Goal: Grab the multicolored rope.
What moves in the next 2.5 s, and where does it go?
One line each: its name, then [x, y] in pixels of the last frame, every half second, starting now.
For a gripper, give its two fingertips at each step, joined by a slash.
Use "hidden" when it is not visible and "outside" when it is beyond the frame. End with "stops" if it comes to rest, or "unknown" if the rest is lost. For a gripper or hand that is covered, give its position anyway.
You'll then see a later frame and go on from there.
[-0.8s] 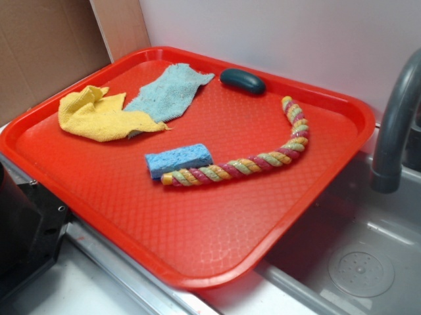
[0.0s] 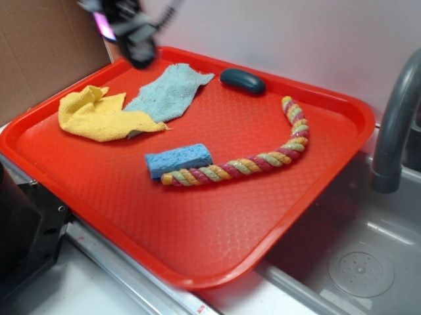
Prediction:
multicolored rope: [258, 159] [258, 159] [256, 161] [238, 158] [212, 150] [191, 144]
blue sponge: [179, 161] [178, 159] [133, 167] [88, 177] [86, 178] [84, 180]
robot's right gripper: [132, 48]/[154, 68] [211, 122]/[226, 160] [220, 179]/[234, 221] [216, 194]/[231, 224] [203, 219]/[214, 237] [150, 108]/[167, 118]

